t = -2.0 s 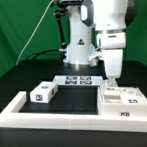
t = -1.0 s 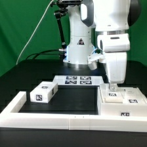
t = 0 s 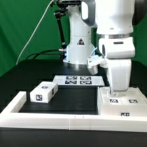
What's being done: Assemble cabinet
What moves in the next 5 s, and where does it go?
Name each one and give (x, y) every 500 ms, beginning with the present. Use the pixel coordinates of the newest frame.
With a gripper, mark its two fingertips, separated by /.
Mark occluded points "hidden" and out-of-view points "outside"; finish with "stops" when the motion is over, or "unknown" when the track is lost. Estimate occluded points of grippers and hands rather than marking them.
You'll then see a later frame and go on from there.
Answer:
gripper: (113, 96)/(113, 95) (116, 96)/(113, 91) (115, 89)/(111, 81) (110, 80)/(110, 74) (107, 80)/(115, 75) (103, 82)/(122, 78) (101, 82)/(125, 78) (99, 84)/(124, 80) (100, 94)/(125, 89) (102, 97)/(127, 93) (103, 101)/(128, 97)

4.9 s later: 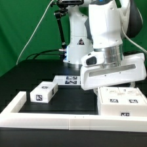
white cabinet door with handle: (112, 95) (111, 95) (109, 94) (109, 91) (107, 88) (106, 87) (107, 88) (107, 96) (107, 97) stops
white cabinet body: (122, 102) (122, 102) (120, 101) (119, 98) (117, 93) (116, 90) (117, 90) (117, 94) stops
gripper: (103, 101)/(128, 96) (107, 102)/(123, 99) (114, 100)/(114, 100) (113, 93)/(113, 93) (113, 78)/(113, 78) (113, 69)/(113, 69) (113, 68)/(113, 68) (117, 62)/(117, 62) (116, 62)/(118, 62) (85, 71)/(107, 67) (74, 73)/(99, 69)

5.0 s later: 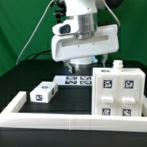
white rectangular cabinet top: (44, 92) (44, 92) (44, 92) (44, 92) (44, 92) (44, 92) (44, 92) (46, 90) (55, 84) (78, 62) (96, 50)
gripper: (74, 73)/(99, 69) (63, 74)/(88, 72) (47, 73)/(71, 73) (44, 75)/(68, 75) (32, 83)/(56, 83) (31, 88)/(55, 88) (32, 92)/(55, 93) (36, 93)/(52, 93) (47, 85)/(63, 85) (67, 65)/(84, 64) (90, 49)/(110, 48)

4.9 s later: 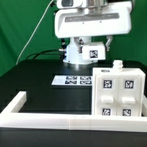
white cabinet door with handle: (107, 98) (107, 98) (107, 98) (107, 98) (107, 98) (108, 99) (109, 99) (110, 99) (111, 99) (111, 98) (111, 97)
white cabinet body: (118, 95) (118, 95) (118, 95) (118, 95) (118, 95) (118, 95) (119, 95) (120, 95) (122, 95) stops
white rectangular cabinet top: (94, 51) (105, 47) (113, 50) (118, 55) (119, 61) (120, 63) (120, 63) (120, 63) (121, 63) (123, 63) (124, 62)
gripper: (85, 52)/(105, 50) (94, 48)/(114, 47) (99, 52)/(121, 51) (105, 58)/(128, 56) (106, 61)/(128, 60) (107, 65)/(129, 64) (106, 65)/(129, 63) (108, 65)/(131, 64) (111, 64)/(131, 65) (114, 64)/(130, 65) (119, 63)/(127, 65)

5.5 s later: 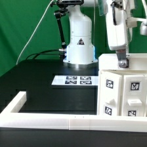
gripper: (125, 62)/(123, 66) (129, 60)/(126, 65) (129, 51)/(127, 53) (124, 54)/(138, 55) (117, 55)/(145, 53) (112, 56)/(146, 50) (113, 57)/(145, 50) (116, 60)/(139, 53) (114, 65)/(137, 58) (117, 65)/(133, 60) (113, 65)/(133, 61)

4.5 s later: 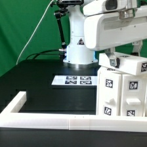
white cabinet body: (122, 95) (121, 95) (122, 95) (122, 95) (123, 95) (123, 95) (123, 94) (124, 93) (121, 94) (119, 94) (119, 94)
white rectangular cabinet top: (124, 63) (124, 64) (125, 64) (124, 63) (123, 63) (125, 63) (126, 63) (126, 63) (122, 63) (120, 63) (120, 63)
gripper: (117, 65)/(133, 60) (113, 65)/(133, 61) (113, 64)/(137, 61) (113, 64)/(135, 61) (114, 64)/(133, 62) (120, 62)/(130, 62) (123, 62)/(128, 63) (130, 61)/(125, 63) (135, 60)/(125, 63) (137, 53)/(126, 54) (136, 50)/(127, 51)

